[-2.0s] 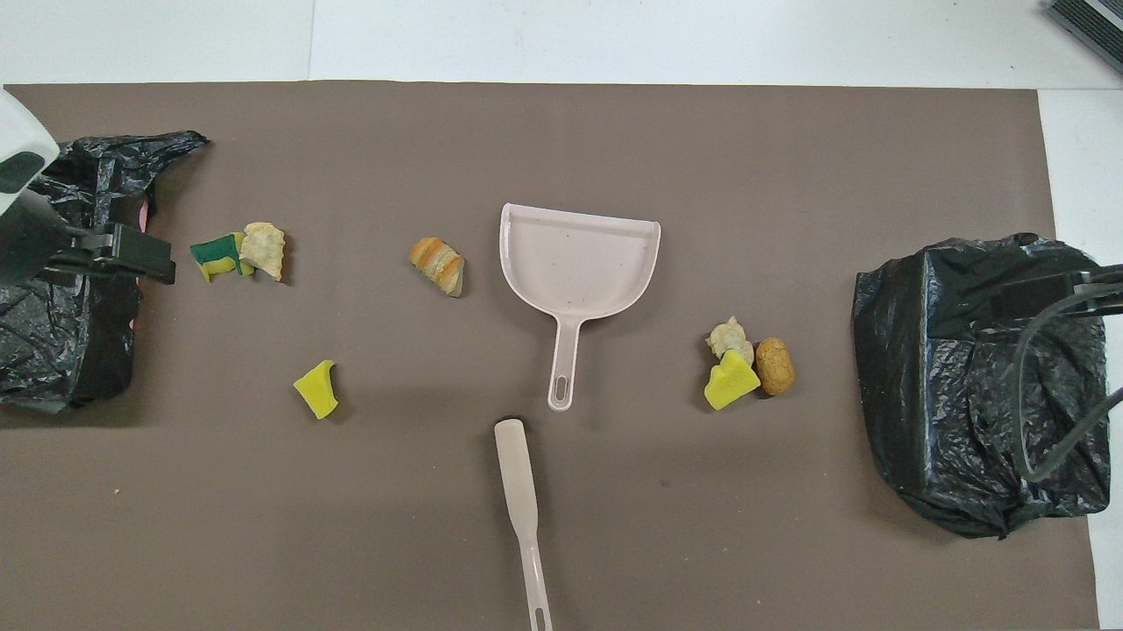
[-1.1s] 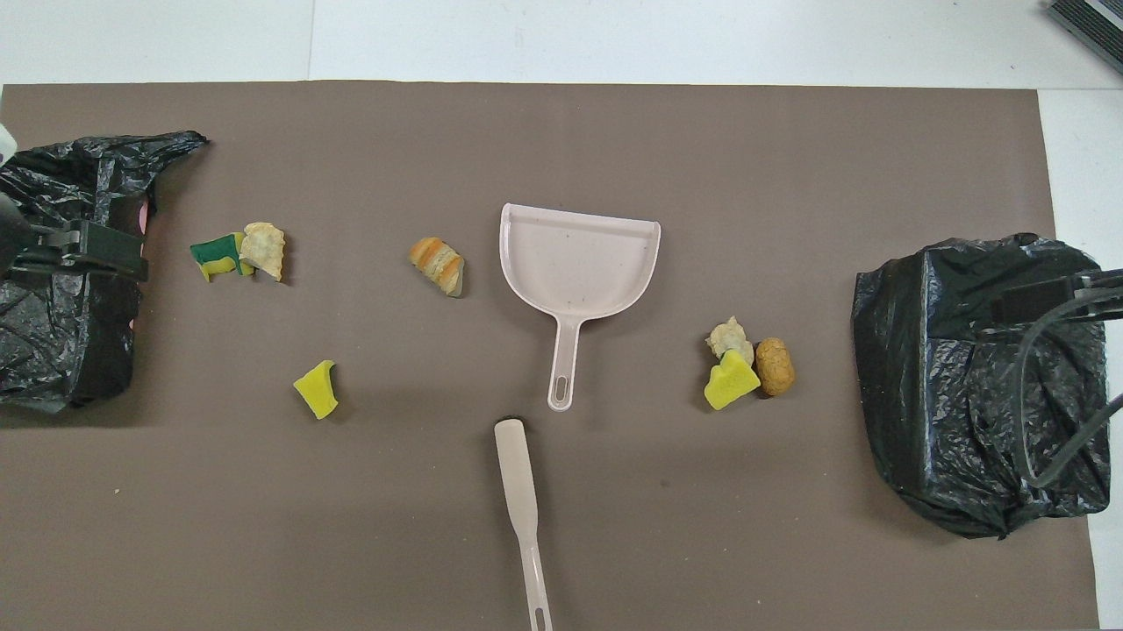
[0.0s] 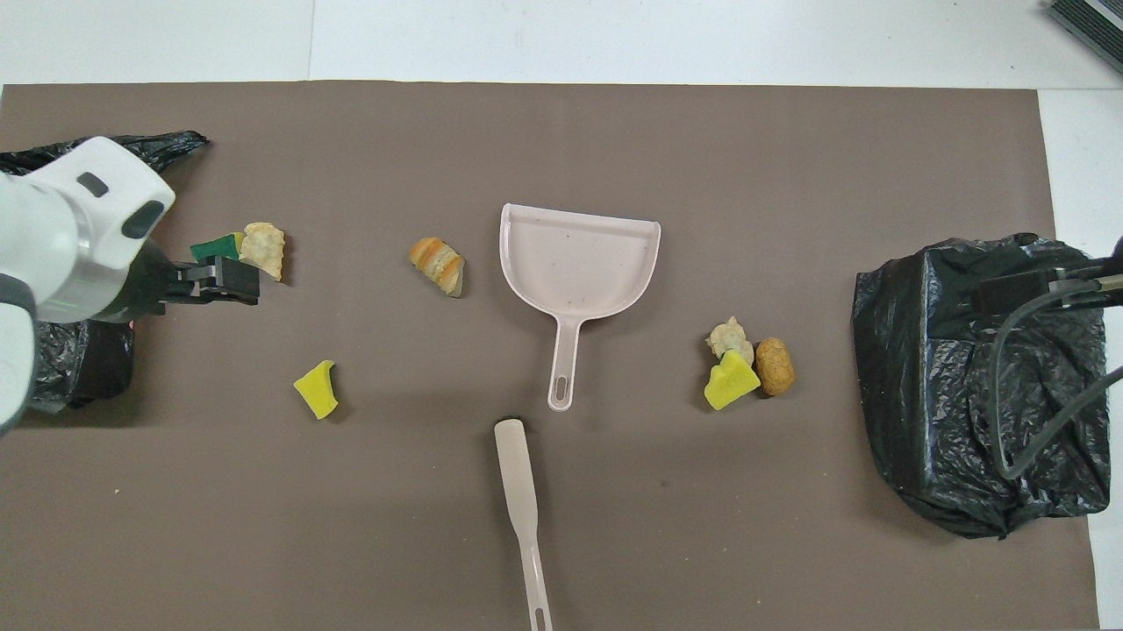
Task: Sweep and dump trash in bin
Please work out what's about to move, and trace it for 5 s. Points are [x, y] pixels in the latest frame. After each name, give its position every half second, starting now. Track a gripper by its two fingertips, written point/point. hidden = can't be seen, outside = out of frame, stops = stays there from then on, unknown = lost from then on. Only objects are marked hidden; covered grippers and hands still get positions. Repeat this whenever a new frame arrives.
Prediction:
beige hand brush: [523, 522] [523, 522] [523, 522] [523, 522] [523, 522] [523, 522] [512, 511] [483, 481] [455, 452] [366, 375] [246, 309]
robot's left gripper: [246, 293]/[160, 302] [360, 346]/[280, 355] [448, 430]/[370, 435] [514, 515]/[439, 513] [556, 553]/[487, 554] [565, 572]/[502, 577] [552, 571]/[516, 576] [542, 571]/[524, 574] [502, 515]/[484, 522] [393, 415]/[373, 421] [256, 349]/[235, 351]
robot's right gripper: [1077, 287]/[979, 299] [1076, 288]/[978, 300] [1075, 289]/[977, 300] [1073, 290]/[976, 301] [1073, 291]/[975, 303] [1072, 293]/[974, 305] [1071, 293]/[974, 305] [1066, 295]/[969, 308] [1047, 299]/[951, 314] [970, 321]/[873, 325] [775, 320]/[691, 309]

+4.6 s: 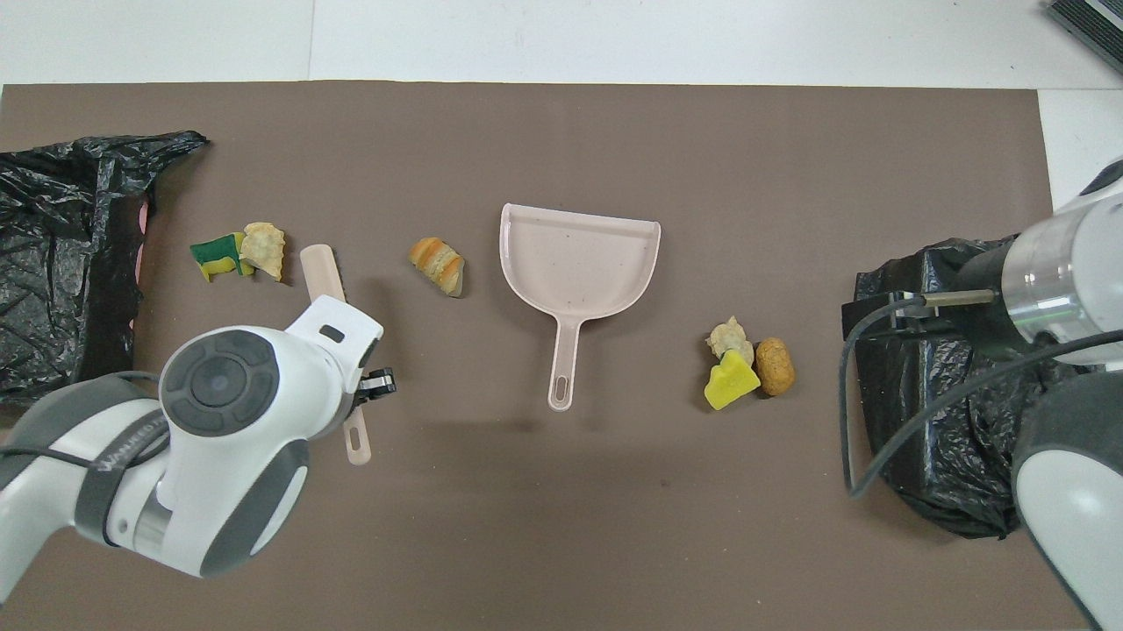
pale pink dustpan: [577, 277] [577, 277] [577, 277] [577, 277] [576, 277] [560, 272] [570, 266] [570, 293] [555, 313] [551, 321] [547, 333]
beige hand brush: [337, 351] [216, 296] [172, 282] [229, 289] [328, 320] [325, 307] [277, 299] [296, 302] [359, 320] [441, 352] [430, 370]
green and yellow sponge piece: [219, 256] [219, 256] [219, 253] [267, 268] [372, 298] [400, 303] [400, 303] [400, 303] [427, 314] [498, 345] [529, 369]
pale bread chunk: [263, 249] [263, 249] [263, 249] [300, 247] [398, 256] [418, 256] [418, 256] [418, 256] [441, 256] [501, 257] [517, 270]
orange striped bread piece: [439, 265] [439, 265] [439, 265] [439, 265] [448, 265] [465, 270] [465, 270] [465, 270] [488, 274] [540, 295] [556, 320]
robot's left gripper: [360, 394]/[340, 399] [224, 340]/[203, 341] [160, 322]/[140, 320] [225, 333]/[207, 329] [327, 365]/[310, 359] [323, 353]/[304, 349] [263, 345]/[244, 344] [293, 345]/[275, 342] [357, 358]/[340, 354] [434, 396]/[417, 389] [487, 411]/[469, 406]
robot's right gripper: [943, 327]/[848, 328] [718, 322]/[640, 310] [605, 344]/[539, 328] [590, 356]/[528, 343] [569, 357]/[548, 352] [579, 348]/[558, 349] [639, 322]/[621, 335] [660, 308]/[653, 328] [640, 320]/[636, 341] [639, 329]/[635, 350] [639, 329]/[635, 350]

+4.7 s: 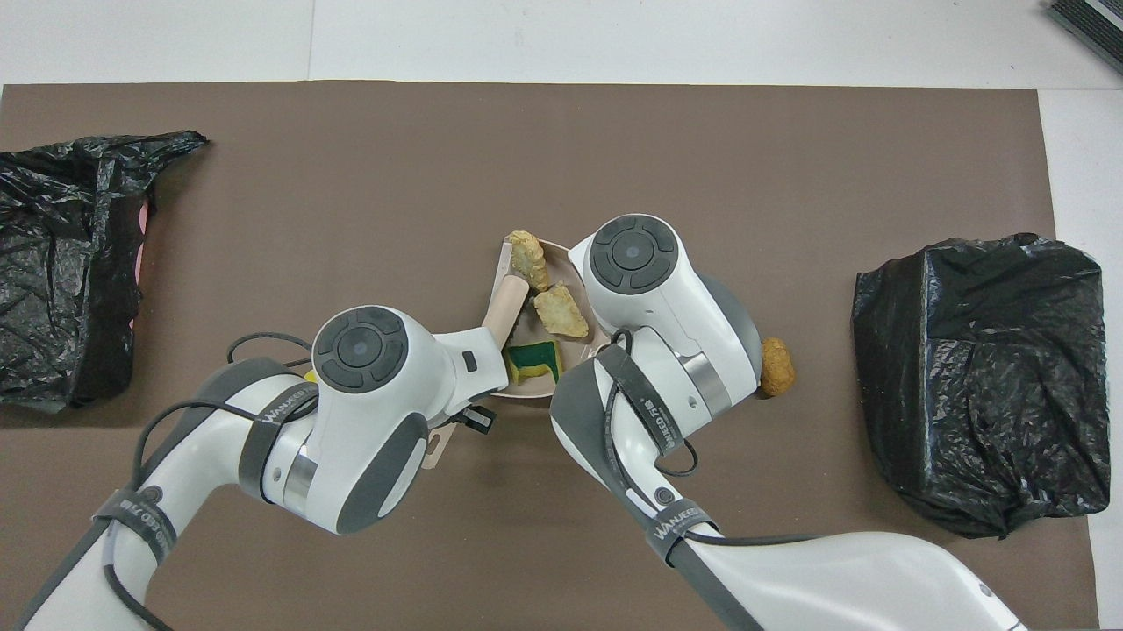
pale pink dustpan: [551, 321] [545, 341] [537, 363] [525, 386] [526, 386] [528, 384] [532, 382] [544, 360] [614, 320] [756, 269] [975, 291]
beige hand brush: [474, 368] [401, 371] [330, 384] [299, 430] [371, 433] [461, 436] [476, 411] [434, 380] [420, 397] [467, 477] [486, 501]
green and yellow sponge piece: [532, 361] [527, 374] [520, 389] [509, 411] [511, 412] [525, 411] [539, 404] [552, 385] [615, 352] [743, 314] [955, 336]
pale bread chunk: [526, 258] [511, 279] [494, 302] [480, 324] [485, 322] [493, 320] [503, 318] [518, 295] [592, 249] [746, 190] [955, 215]
orange striped bread piece: [560, 310] [553, 326] [544, 343] [533, 363] [535, 363] [540, 362] [544, 359] [559, 339] [631, 305] [774, 266] [989, 289]
yellow sponge piece: [318, 389] hidden hidden [333, 388] [402, 386] [467, 390] [487, 370] [500, 340] [565, 298] [703, 241] [919, 266]
robot's left gripper: [464, 412]/[447, 404] [472, 401]/[453, 400] [346, 420]/[326, 426] [310, 474]/[290, 481] [383, 475]/[364, 477] [472, 485]/[453, 484] [507, 466]/[487, 465] [434, 415]/[414, 418] [411, 427]/[391, 430] [480, 519]/[460, 521] [503, 545]/[482, 548]
robot's right gripper: [639, 329]/[635, 350] [637, 332]/[633, 352] [624, 344]/[624, 365] [611, 363]/[612, 384] [614, 366]/[615, 388] [616, 366]/[617, 388] [620, 365]/[620, 386] [622, 361]/[622, 382] [707, 321]/[703, 345] [875, 312]/[865, 336] [1116, 332]/[1108, 358]

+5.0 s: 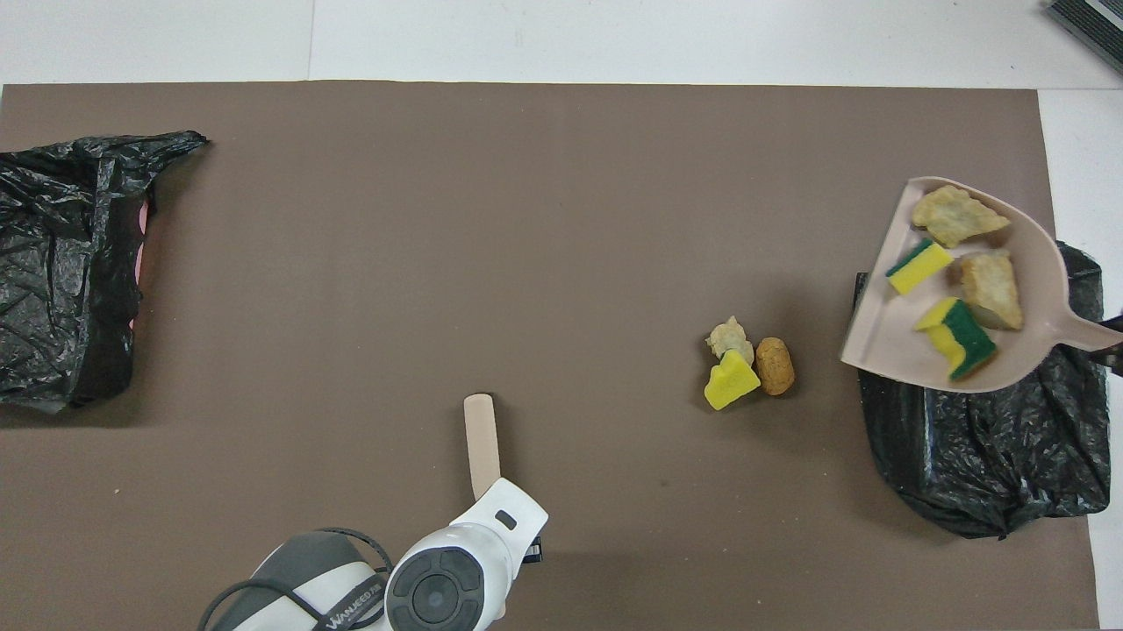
pale pink dustpan: [976, 291] [1101, 344] [1106, 398] [1092, 413] [1096, 404] [1093, 395] [1090, 385] [1025, 359] [878, 305] [714, 261] [560, 241]
green and yellow sponge piece: [956, 337] [1094, 380] [1086, 435] [1073, 467] [1053, 458] hidden hidden [1037, 442] hidden hidden [1037, 442]
pale bread chunk: [956, 216] [1076, 265] [1050, 326] [1027, 352] [1035, 341] [1010, 326] [981, 311] hidden hidden hidden [1000, 307]
orange striped bread piece: [990, 289] [1112, 326] [1092, 381] [1059, 406] [1052, 402] [1014, 411] [974, 422] [953, 428] hidden hidden [953, 428]
yellow sponge piece: [919, 266] [1047, 321] [1034, 383] [1000, 404] [1000, 402] hidden hidden hidden hidden hidden [1002, 398]
robot's left gripper: [503, 545]/[482, 548] [474, 445]/[408, 469] [350, 334]/[277, 356] [238, 292]/[158, 299] [143, 300]/[53, 300] [136, 313]/[41, 311] [126, 314]/[29, 311] [116, 314]/[17, 311] stops
robot's right gripper: [1116, 332]/[1108, 358] outside outside outside outside outside outside outside [994, 389]/[972, 410] [743, 365]/[717, 372] [552, 328]/[528, 327]

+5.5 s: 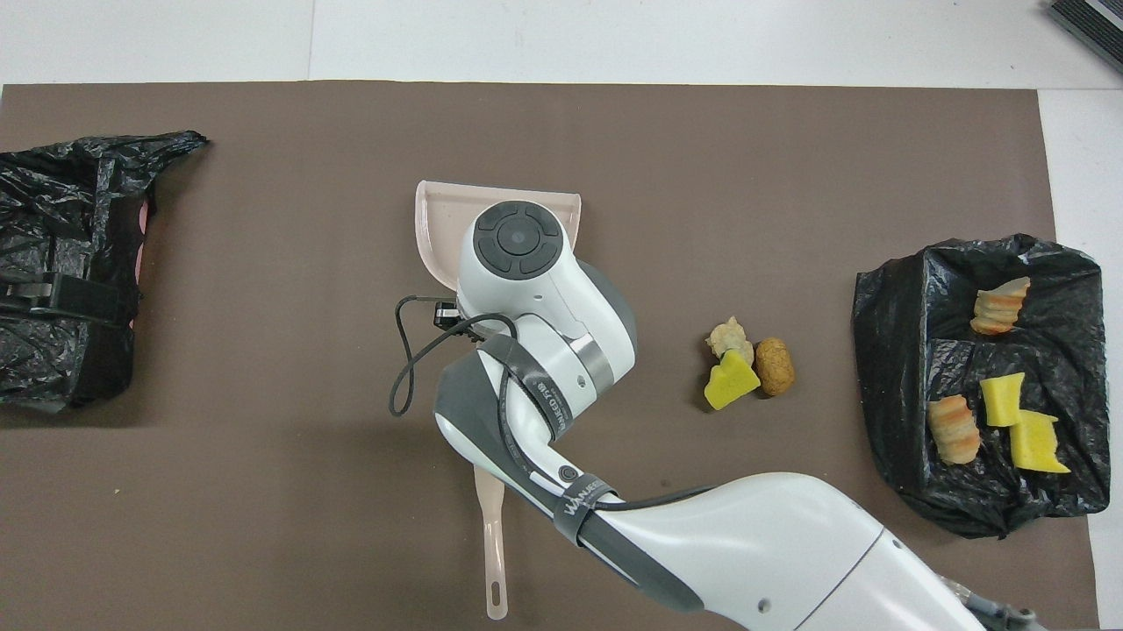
beige hand brush: [491, 501] [491, 501] [491, 501] [491, 501] [491, 501] [491, 501] [491, 501] [495, 500] [516, 494] [563, 477] [670, 432]
robot's right gripper: [498, 337]/[476, 335] [500, 336]/[478, 334] [527, 323]/[462, 315] [543, 364]/[471, 361] [557, 511]/[482, 518] [547, 553]/[478, 563] [538, 554]/[473, 563] [511, 558]/[487, 561] [513, 557]/[494, 559] [573, 540]/[553, 541] [693, 491]/[671, 491]

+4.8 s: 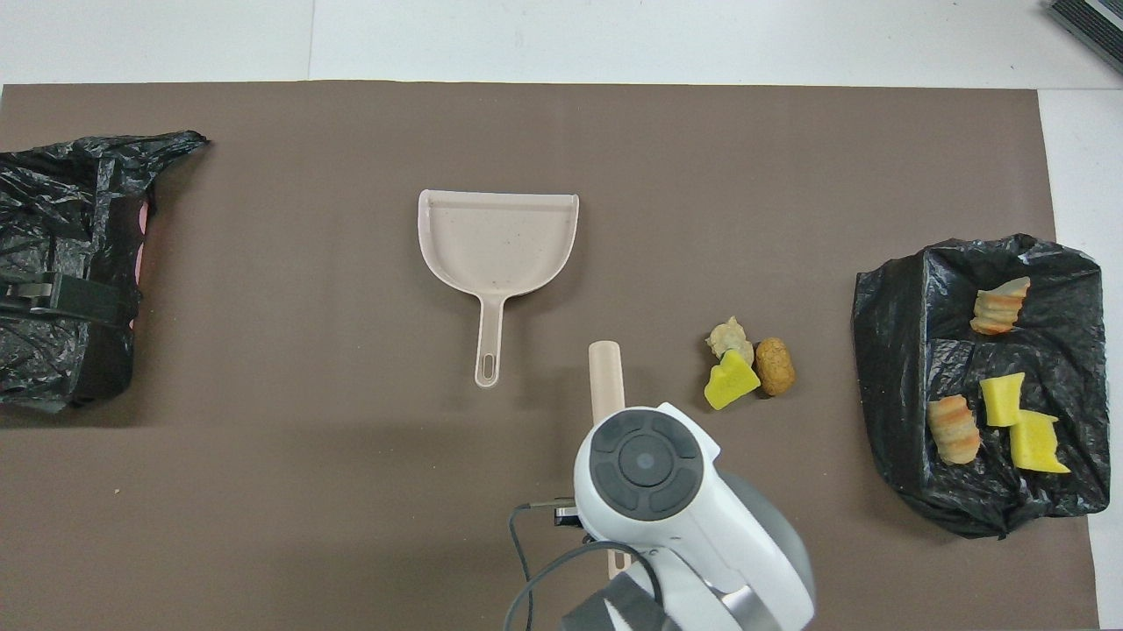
pale pink dustpan: [497, 263] [497, 263] [497, 263] [497, 263] [497, 263] [497, 263] [497, 263] [497, 263] [497, 263] [492, 256] [472, 235]
beige hand brush: [612, 456] [742, 403] [804, 406] [826, 413] [795, 425] [733, 420] [765, 404] [804, 408] [816, 412] stops
yellow and green sponge wedge: [730, 380] [730, 380] [730, 380] [730, 380] [719, 380] [635, 386] [617, 390] stops
small pale pastry piece: [730, 340] [730, 340] [730, 340] [730, 340] [717, 338] [672, 335] stops
brown oval nugget: [774, 365] [774, 365] [774, 365] [774, 365] [755, 368] [693, 374] stops
robot's left gripper: [115, 314]/[15, 311] [115, 314]/[15, 311] [115, 314]/[15, 311] [115, 314]/[15, 311] [115, 314]/[15, 311] [186, 300]/[92, 291] [342, 283]/[262, 275] [489, 302]/[421, 299] [516, 337]/[455, 334] [493, 336]/[471, 335] [429, 304]/[409, 296]
robot's right gripper: [634, 517]/[612, 517] [759, 465]/[737, 464] [827, 468]/[805, 467] [848, 467]/[827, 467] [812, 478]/[792, 479] [743, 474]/[724, 476] [787, 461]/[766, 463] [835, 466]/[814, 469] stops

